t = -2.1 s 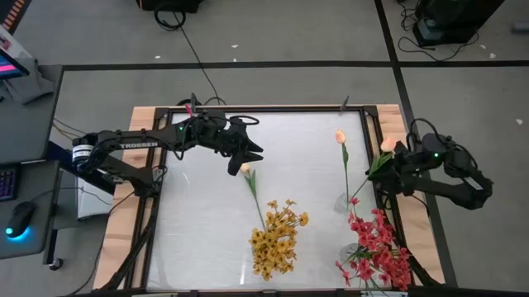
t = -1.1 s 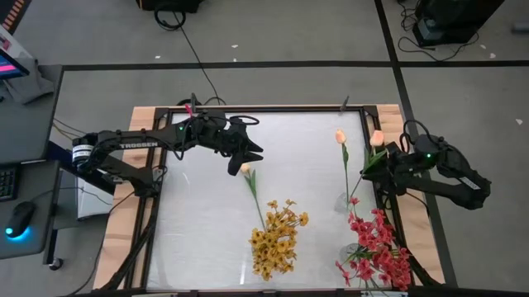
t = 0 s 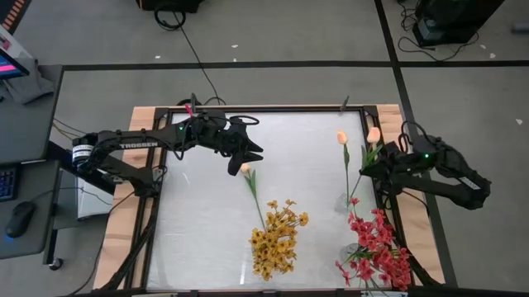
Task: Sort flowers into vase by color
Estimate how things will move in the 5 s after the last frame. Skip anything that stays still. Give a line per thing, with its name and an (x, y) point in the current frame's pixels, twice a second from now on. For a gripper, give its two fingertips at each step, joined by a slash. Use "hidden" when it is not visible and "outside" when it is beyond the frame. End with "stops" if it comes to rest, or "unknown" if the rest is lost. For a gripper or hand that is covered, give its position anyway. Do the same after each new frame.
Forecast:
peach tulip with green stem: (367, 161) (367, 161) (367, 161) (366, 161) (366, 160) (365, 160) (364, 162) (362, 165) (360, 168) stops

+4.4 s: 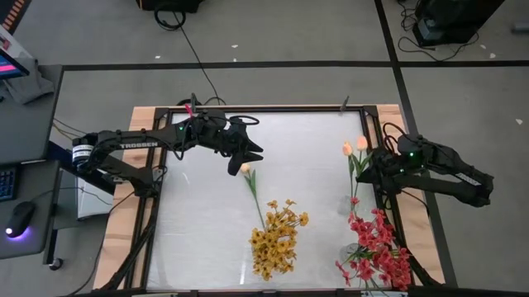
robot's right gripper: (356, 182)/(356, 180) (357, 183)/(356, 179) (358, 186)/(356, 179) (360, 187)/(358, 179) (364, 186)/(362, 178) (364, 183)/(363, 175) (365, 175)/(365, 166) (371, 156)/(374, 147) (375, 138)/(378, 128) stops

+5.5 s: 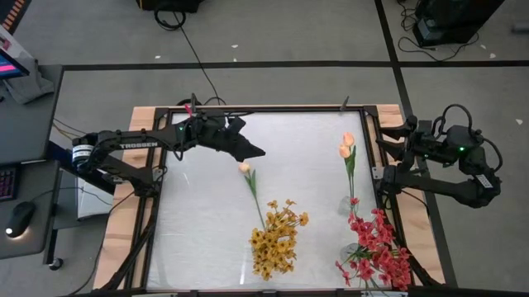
robot's left gripper: (263, 152)/(265, 154) (249, 170)/(254, 170) (248, 181)/(254, 180) (254, 186)/(262, 186) (250, 189)/(258, 188) (249, 188)/(257, 187) (251, 190)/(259, 189) (251, 190)/(259, 189) (254, 190)/(258, 189) stops

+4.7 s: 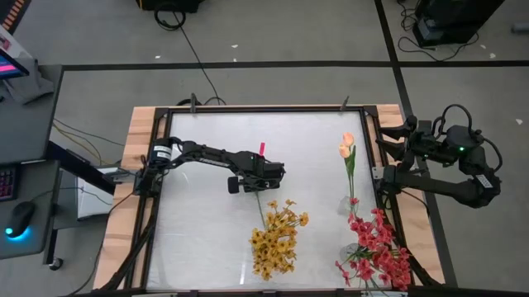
pale peach tulip with green stem: (255, 189) (255, 187) (260, 181) (274, 166) (289, 152) (301, 139) (301, 122) (295, 107) (290, 108) (291, 113) (291, 113)
robot's left gripper: (255, 189)/(257, 189) (255, 187)/(257, 186) (259, 179)/(261, 179) (273, 165)/(275, 165) (290, 151)/(291, 151) (303, 145)/(304, 145) (303, 126)/(304, 126) (297, 112)/(298, 113) (293, 117)/(293, 119) (294, 124)/(294, 126) (294, 124)/(294, 125)

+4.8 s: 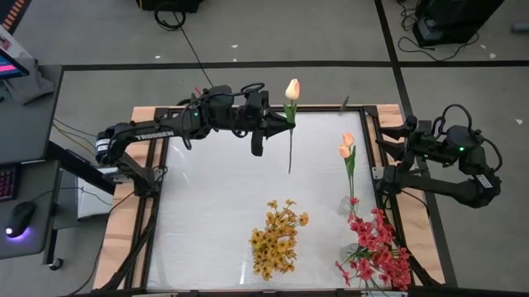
robot's right gripper: (375, 140)/(377, 130) (389, 126)/(388, 116) (418, 110)/(414, 99) (408, 103)/(408, 93) (356, 116)/(355, 105) (329, 123)/(327, 111) (319, 125)/(317, 114) (309, 122)/(307, 111) (299, 124)/(296, 113) (293, 123)/(291, 114) (292, 120)/(291, 115)

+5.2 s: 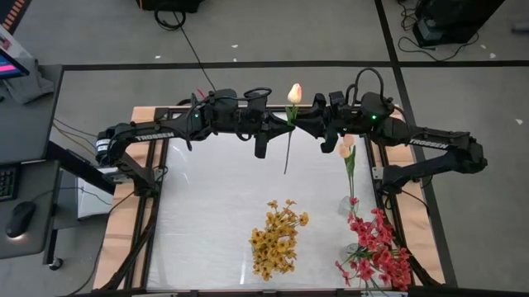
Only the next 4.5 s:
pale peach tulip with green stem: (292, 117) (292, 118) (291, 118) (291, 120) (306, 115) (322, 110) (337, 106) (374, 120) (403, 144) (405, 160)
robot's left gripper: (293, 126)/(293, 128) (293, 127)/(293, 128) (293, 127)/(293, 129) (293, 126)/(293, 130) (289, 124)/(289, 135) (263, 136)/(264, 147) stops
robot's right gripper: (292, 120)/(292, 116) (292, 120)/(291, 118) (292, 120)/(292, 120) (292, 121)/(292, 120) (291, 121)/(291, 120) (300, 116)/(300, 115) (338, 104)/(338, 103) (372, 114)/(372, 114) (408, 145)/(408, 145) (411, 159)/(411, 158)

